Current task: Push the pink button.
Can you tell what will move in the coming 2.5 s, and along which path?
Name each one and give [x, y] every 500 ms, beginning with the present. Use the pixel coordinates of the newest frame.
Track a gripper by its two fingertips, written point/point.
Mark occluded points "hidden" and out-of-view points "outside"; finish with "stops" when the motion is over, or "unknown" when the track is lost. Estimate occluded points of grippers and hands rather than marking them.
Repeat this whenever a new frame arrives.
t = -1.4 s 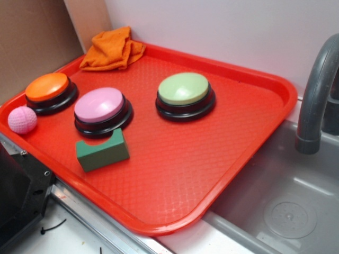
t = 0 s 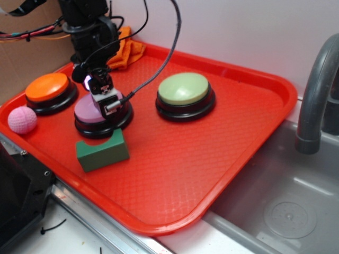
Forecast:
black robot gripper: [111, 115]/[93, 95] [110, 96]/[90, 76] [105, 76]/[83, 56] [97, 58]/[71, 38] [92, 50]/[65, 31] [90, 41]/[61, 22]

